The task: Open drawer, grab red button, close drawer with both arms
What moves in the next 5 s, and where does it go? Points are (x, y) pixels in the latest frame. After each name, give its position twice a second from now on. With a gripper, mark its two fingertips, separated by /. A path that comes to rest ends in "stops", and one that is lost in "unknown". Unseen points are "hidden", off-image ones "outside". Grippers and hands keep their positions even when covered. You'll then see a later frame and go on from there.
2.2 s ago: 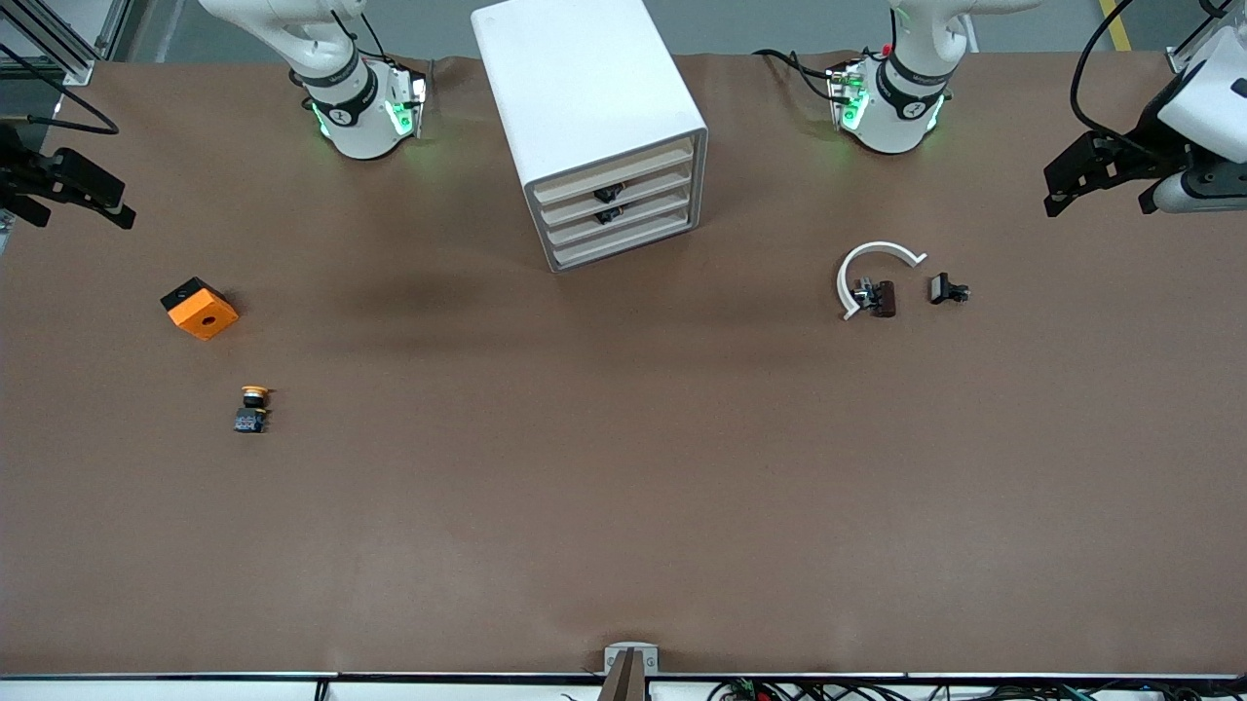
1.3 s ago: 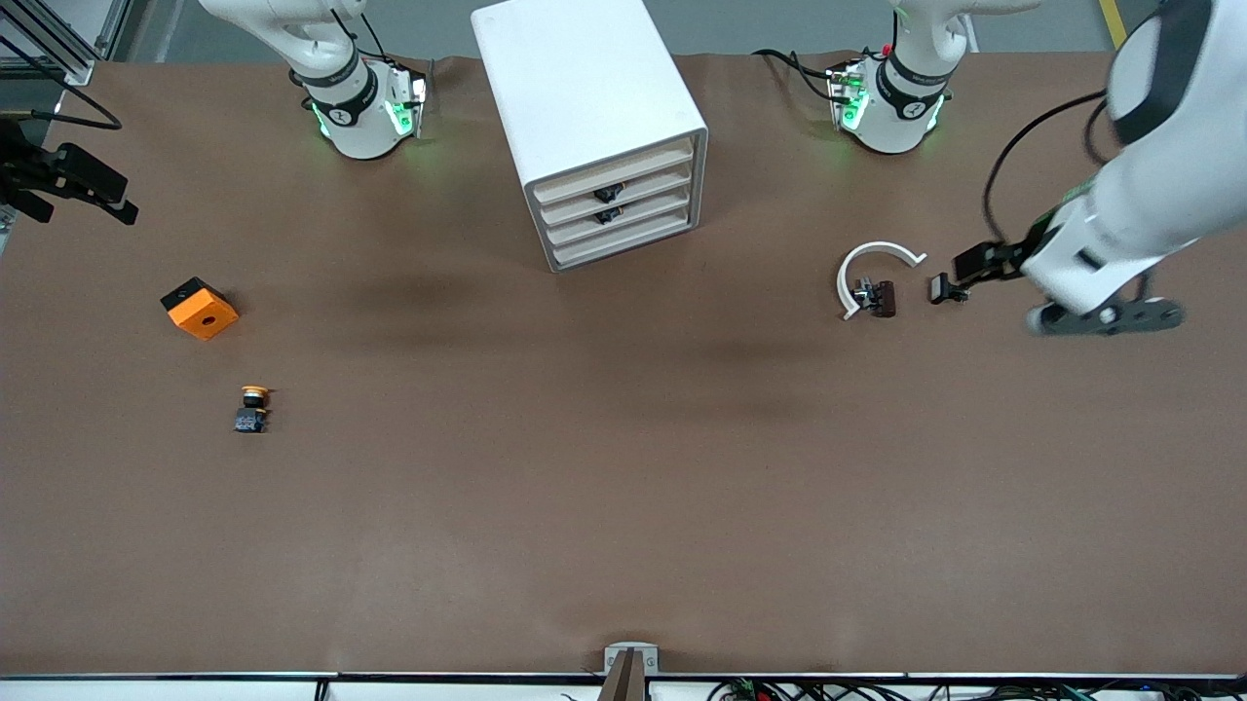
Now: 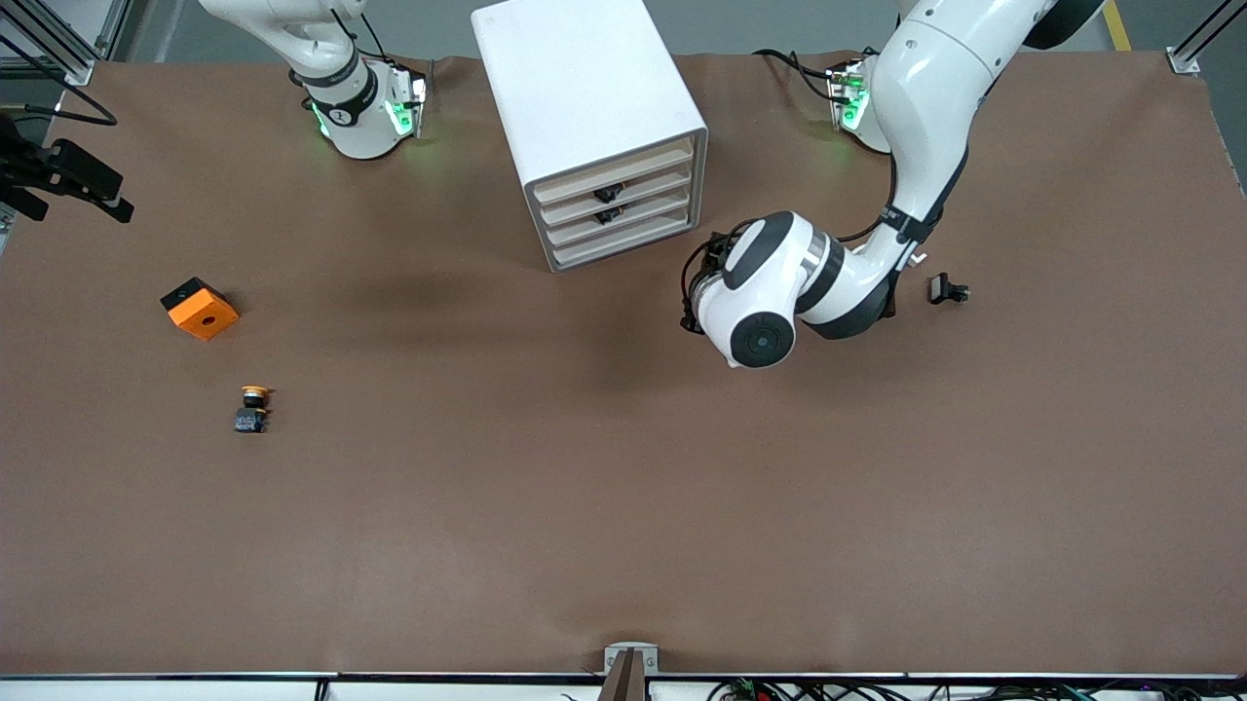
white drawer: (592, 140) (592, 140) (592, 140) (592, 140) (593, 141) (608, 175) (622, 209) (634, 234) (641, 249) stops
red button: (612, 189) (612, 189) (612, 189) (612, 189) (612, 189) (630, 223) (645, 256) (656, 280) (664, 294) stops
robot's left gripper: (687, 299)/(705, 249) (655, 269)/(651, 220) (629, 239)/(624, 198) (635, 216)/(632, 190) (633, 199)/(632, 193) (648, 238)/(647, 232) (662, 279)/(661, 273) (681, 307)/(680, 301) (691, 337)/(687, 305) (728, 378)/(727, 325) (821, 412)/(822, 352)
robot's right gripper: (48, 214)/(127, 216) (53, 213)/(132, 215) (54, 213)/(132, 215) (61, 224)/(138, 226) (85, 271)/(159, 270) (106, 308)/(176, 306) (174, 304)/(241, 315) (347, 261)/(409, 286) (489, 240)/(542, 272) (585, 254)/(631, 287) (620, 280)/(665, 310)

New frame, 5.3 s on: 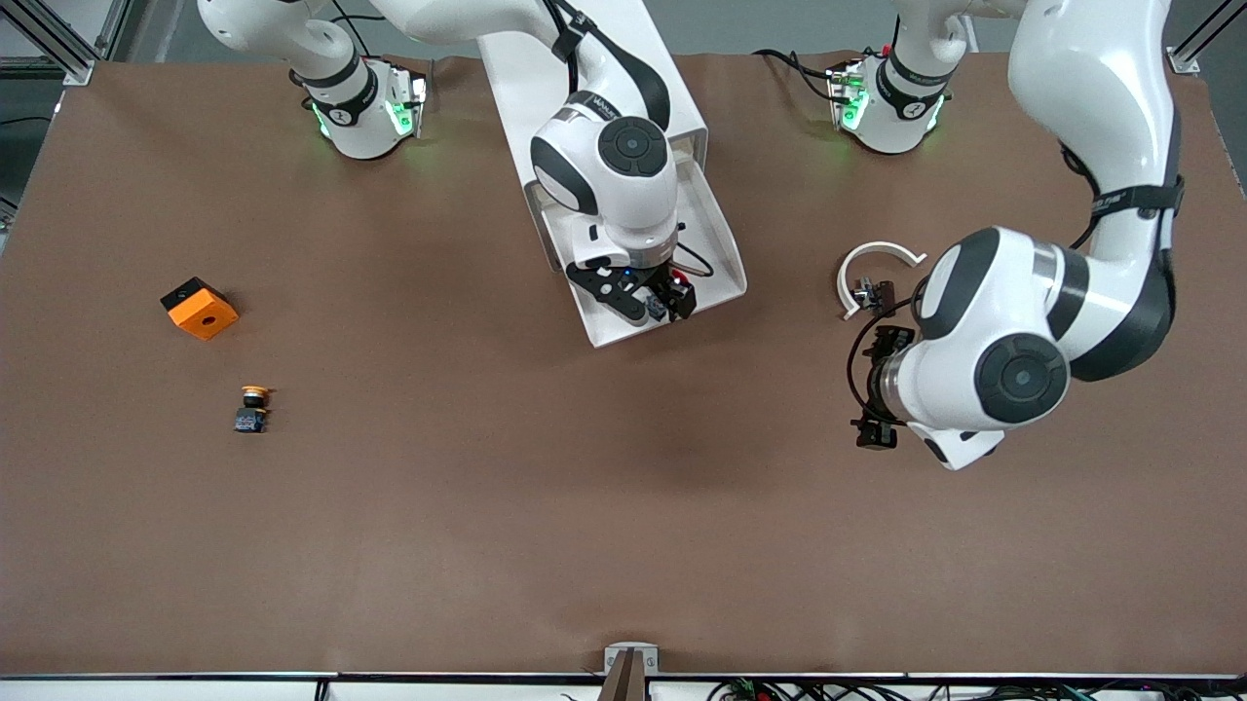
white drawer: (641, 249) (641, 249) (641, 249) (641, 249) (641, 249) (633, 231) (614, 189) (595, 147) stops
red button: (664, 294) (666, 293) (668, 292) (585, 329) (488, 371) (412, 402) (365, 417) (318, 432) (305, 426) (303, 417) (308, 415)
robot's left gripper: (857, 421)/(867, 357) (890, 407)/(929, 351) (870, 387)/(931, 356) (792, 371)/(848, 354) (710, 353)/(760, 338) (663, 316)/(709, 295) (629, 248)/(676, 227) (613, 220)/(659, 201) (628, 281)/(674, 254) (745, 373)/(794, 339) (889, 392)/(952, 367)
robot's right gripper: (626, 285)/(672, 314) (632, 289)/(678, 317) (645, 300)/(666, 312) (627, 312)/(648, 324) (502, 375)/(528, 383) (367, 435)/(392, 438) (323, 455)/(347, 458) (298, 450)/(321, 453) (298, 437)/(319, 439) (285, 430)/(306, 431) (304, 427)/(325, 428)

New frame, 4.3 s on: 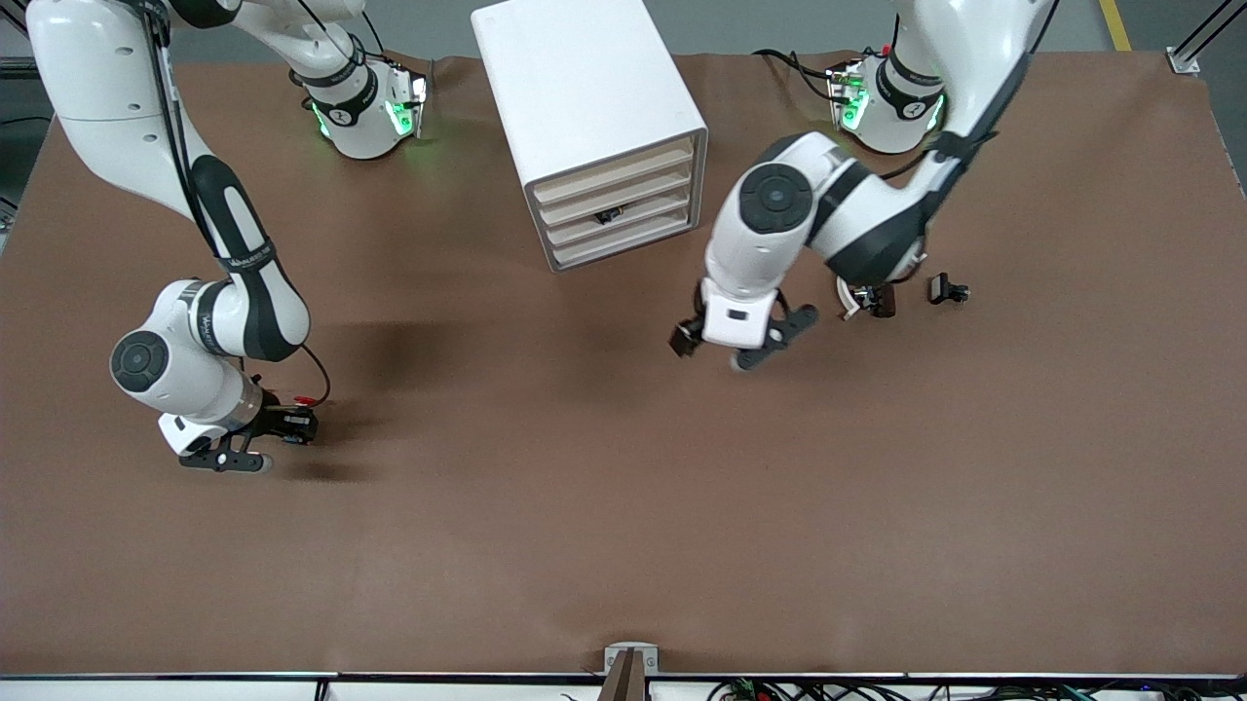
robot's left gripper: (683, 344)/(729, 312) (837, 390)/(893, 360) (918, 373)/(987, 352) (1003, 302)/(1086, 291) (1065, 256)/(1147, 255) (1039, 235)/(1122, 235) (1034, 226)/(1116, 225) (1030, 221)/(1113, 221) (1030, 215)/(1113, 215) (1034, 215)/(1117, 214) (1043, 216)/(1127, 214)
robot's right gripper: (287, 433)/(309, 434) (293, 429)/(314, 431) (305, 428)/(326, 429) (297, 427)/(332, 428) (283, 434)/(332, 434) (257, 424)/(311, 421) (199, 380)/(264, 378) (147, 367)/(223, 365) (66, 308)/(147, 312) (26, 250)/(110, 253) (39, 236)/(120, 237)

